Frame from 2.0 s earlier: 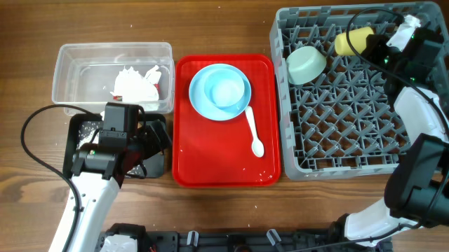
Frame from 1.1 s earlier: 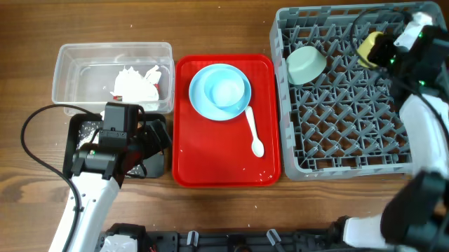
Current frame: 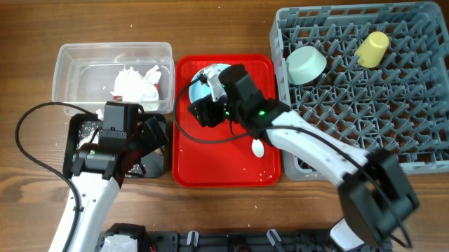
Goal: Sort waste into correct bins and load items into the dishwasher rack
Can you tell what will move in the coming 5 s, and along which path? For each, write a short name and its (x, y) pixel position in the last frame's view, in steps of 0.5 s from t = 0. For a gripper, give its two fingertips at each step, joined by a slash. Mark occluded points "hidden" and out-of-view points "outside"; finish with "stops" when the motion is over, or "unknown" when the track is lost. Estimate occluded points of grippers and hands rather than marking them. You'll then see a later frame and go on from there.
robot's right gripper: (190, 108)/(204, 100) (197, 98)/(211, 92) (200, 105)/(214, 99) (207, 101)/(208, 100) (201, 87)/(201, 87) (207, 104)/(222, 96) (204, 109)/(211, 108) (192, 115)/(202, 111) (193, 105)/(208, 97) (195, 98)/(211, 91) (192, 101)/(207, 93)

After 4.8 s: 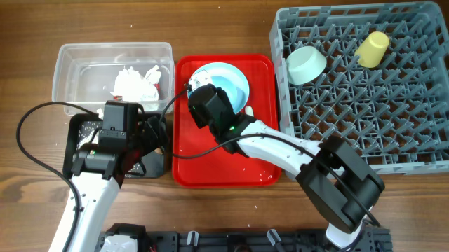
light blue bowl: (222, 87) (222, 88) (227, 92) (229, 90) (243, 89) (266, 90) (283, 93) (292, 101) (300, 104) (308, 103) (310, 100)
robot's right gripper: (194, 99)/(209, 91) (196, 107)/(209, 100) (208, 104)/(209, 103) (212, 102)/(213, 102) (210, 86)/(210, 86) (236, 86)/(237, 86) (281, 102)/(281, 102) (297, 107)/(297, 107) (292, 103)/(292, 103) (305, 102)/(305, 102) (313, 93)/(313, 93)

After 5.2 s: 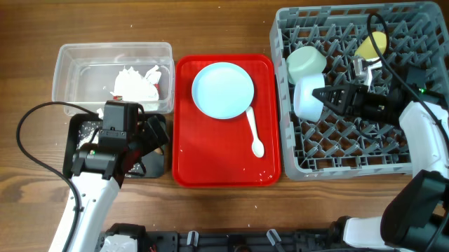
light blue bowl: (309, 97) (304, 109) (309, 111) (315, 115) (319, 116) (319, 117) hidden (319, 117) stops
robot's right gripper: (313, 93)/(313, 93) (308, 106)/(308, 106) (317, 108)/(317, 109) (331, 109)/(336, 115) (348, 116)/(359, 127) (324, 95)/(338, 101) (253, 122)/(267, 119) (248, 131)/(248, 131) (256, 144)/(257, 144) (255, 140)/(265, 139) (256, 139)/(266, 138)

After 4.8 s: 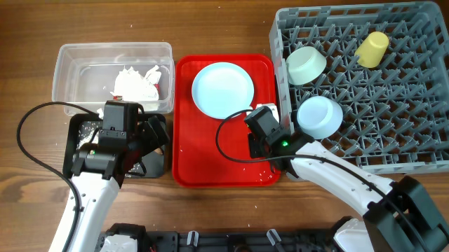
white plastic spoon: (255, 133) (255, 133) (255, 133) (254, 134) (254, 137) (253, 139) (250, 141) (250, 144) (253, 142) (263, 123) (274, 104)
robot's right gripper: (256, 138)/(265, 137) (256, 142)/(267, 140) (255, 141)/(265, 139) (252, 138)/(258, 137) (251, 136)/(252, 136) (249, 143)/(259, 142) (251, 142)/(255, 142) (250, 148)/(258, 148) (245, 156)/(254, 157) (242, 155)/(243, 156) (255, 137)/(256, 137)

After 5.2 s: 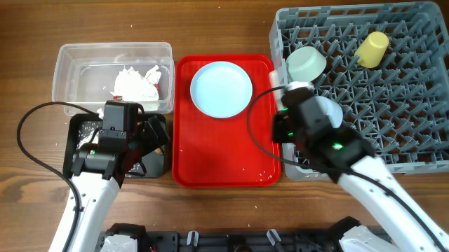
light blue plate: (221, 90) (221, 90) (221, 90) (221, 90) (221, 90) (221, 90) (222, 93) (232, 99) (238, 103) stops
white plastic spoon: (279, 96) (331, 84) hidden hidden hidden (353, 94) stops
robot's right gripper: (280, 117)/(281, 117) (347, 94)/(348, 94) (353, 95)/(367, 95) (337, 79)/(352, 79) (240, 80)/(250, 76) (199, 109)/(209, 101) (205, 118)/(218, 110) (214, 130)/(227, 122) (213, 119)/(228, 112) (210, 117)/(225, 110) (206, 129)/(219, 121)

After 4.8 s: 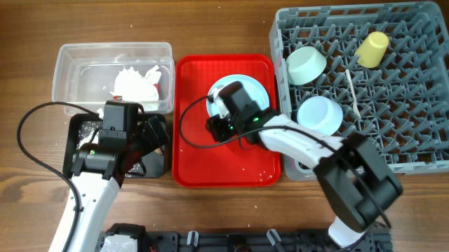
light blue plate: (237, 103) (238, 103) (248, 100) (294, 89) (340, 78) (350, 76) stops
robot's right gripper: (206, 128)/(220, 120) (216, 120)/(216, 120) (214, 104)/(214, 103) (323, 62)/(323, 62) (346, 68)/(346, 69) (347, 67)/(354, 71) (353, 55)/(383, 58) (269, 101)/(303, 91) (258, 108)/(289, 103) (257, 86)/(289, 78) (360, 141)/(423, 108)

